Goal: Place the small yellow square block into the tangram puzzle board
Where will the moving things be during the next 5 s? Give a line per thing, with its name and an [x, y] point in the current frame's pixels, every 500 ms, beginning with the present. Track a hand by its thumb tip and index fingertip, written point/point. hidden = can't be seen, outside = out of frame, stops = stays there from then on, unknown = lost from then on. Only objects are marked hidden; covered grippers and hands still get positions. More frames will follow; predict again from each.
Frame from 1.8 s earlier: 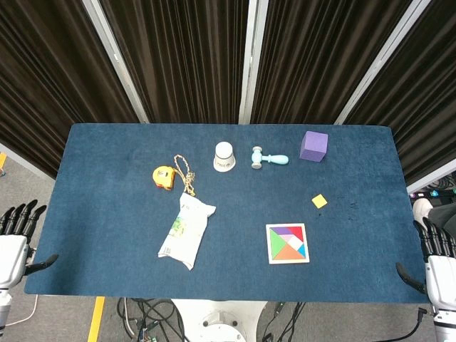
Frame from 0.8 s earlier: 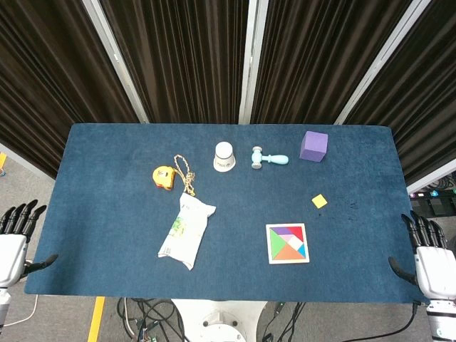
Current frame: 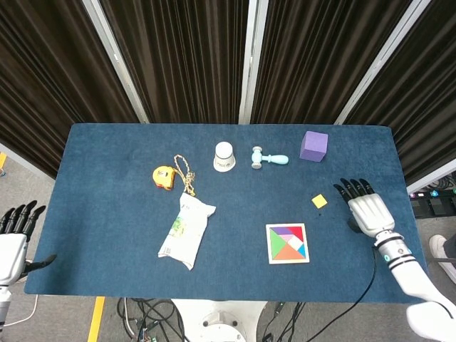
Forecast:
small yellow square block: [319, 201] [319, 201] [319, 201] [319, 201] [320, 203] [321, 205] [319, 207] [310, 219] [301, 235] [296, 242] [296, 242]
right robot hand: [348, 222]/[334, 185] [339, 215]/[324, 181] [330, 213]/[317, 181] [325, 210]/[316, 188] [325, 211]/[318, 193] [326, 211]/[320, 197] [324, 213]/[318, 199] [315, 224]/[307, 211] [307, 239]/[297, 227] [303, 245]/[291, 232] [303, 246]/[291, 233]

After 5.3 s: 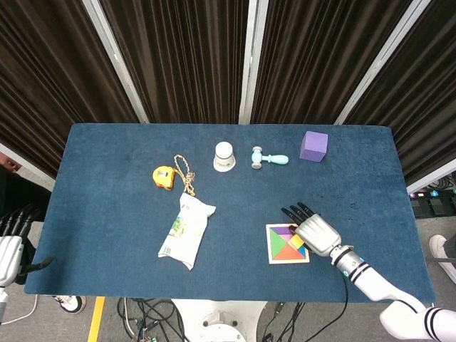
right robot hand: [303, 245]/[291, 232] [304, 242]/[286, 221] [306, 239]/[293, 224] [308, 241]/[297, 231] [306, 242]/[294, 229] [304, 243]/[292, 230] [303, 244]/[290, 233] [304, 244]/[291, 233] [307, 242]/[294, 232] [309, 243]/[298, 234] [308, 244]/[297, 236]

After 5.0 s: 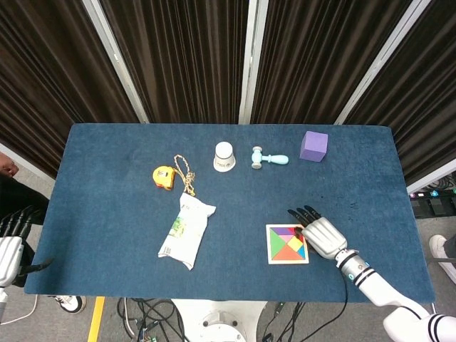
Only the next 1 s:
right robot hand: [308, 244]/[297, 236] [310, 243]/[298, 232] [347, 242]/[343, 214]

